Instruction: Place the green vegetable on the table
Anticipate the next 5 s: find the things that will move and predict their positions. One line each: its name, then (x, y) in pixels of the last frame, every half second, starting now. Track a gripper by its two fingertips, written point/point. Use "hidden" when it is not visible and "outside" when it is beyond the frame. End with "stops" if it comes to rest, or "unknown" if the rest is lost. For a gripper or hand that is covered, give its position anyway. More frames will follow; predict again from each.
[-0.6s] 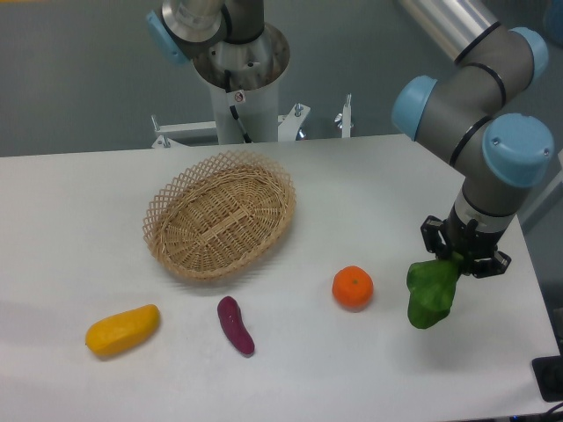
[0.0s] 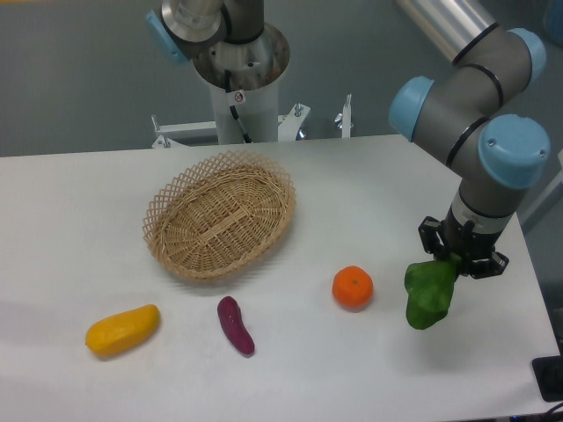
green bok choy: (433, 289) (398, 316) (362, 342) (332, 356) (306, 360) (288, 362) stops
gripper: (455, 274)/(442, 267) (429, 289)/(417, 281) (386, 321)/(373, 314) (354, 341)/(342, 337) (324, 337)/(312, 334) (310, 339)/(294, 335) (328, 342)/(280, 328) (349, 336)/(300, 321) (417, 312)/(366, 294) (476, 288)/(425, 265) (507, 280)/(457, 252)

